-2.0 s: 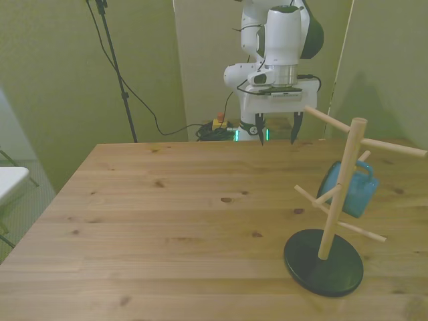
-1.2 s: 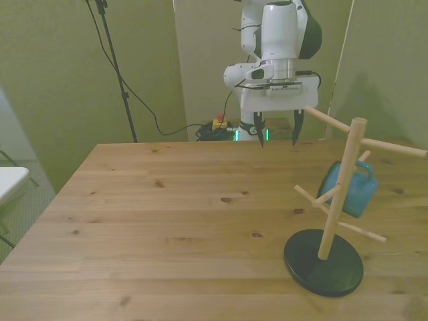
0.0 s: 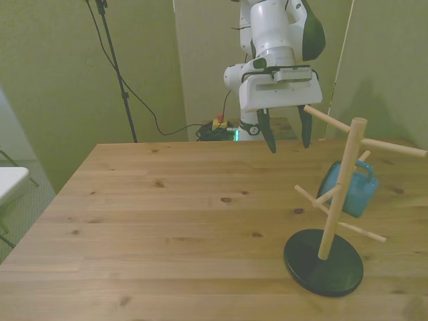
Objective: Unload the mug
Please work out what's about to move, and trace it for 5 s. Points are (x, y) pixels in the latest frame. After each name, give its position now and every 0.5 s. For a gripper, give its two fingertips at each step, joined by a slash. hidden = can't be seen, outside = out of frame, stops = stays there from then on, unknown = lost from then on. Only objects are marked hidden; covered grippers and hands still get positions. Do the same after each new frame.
gripper: (276, 149)/(306, 144) (277, 157)/(309, 153) (285, 161)/(315, 154) (300, 169)/(328, 159) (317, 185)/(339, 170) (335, 190)/(349, 173) (346, 192)/(358, 175) (349, 190)/(358, 175) (352, 187)/(356, 180) (354, 184)/(355, 184) (354, 183)/(354, 183)

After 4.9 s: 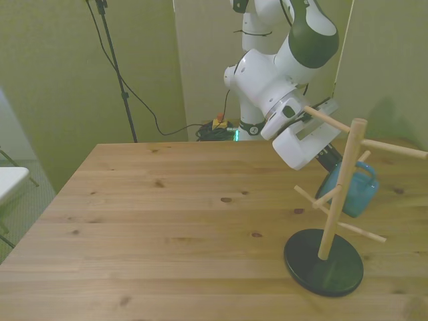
blue mug: (348, 189) (351, 184) (353, 179) (352, 174) (348, 170) (335, 168) (312, 170) (297, 167) (287, 171) (283, 176) (283, 179)
gripper: (354, 183)/(354, 183) (354, 181)/(354, 181) (357, 175)/(357, 175) (361, 164)/(361, 164) (361, 161)/(361, 161) (341, 163)/(341, 163) (324, 164)/(324, 164) (310, 166)/(310, 166) (299, 167)/(299, 167) (298, 174)/(298, 174) (297, 179)/(297, 179)

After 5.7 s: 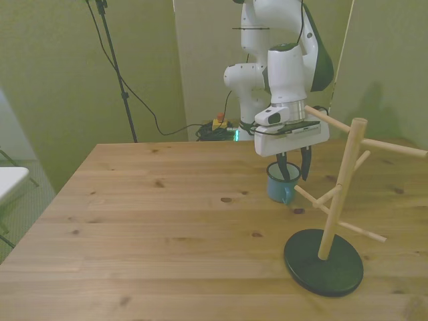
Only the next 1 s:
gripper: (292, 180)/(302, 177) (288, 180)/(309, 174) (290, 167)/(317, 159)

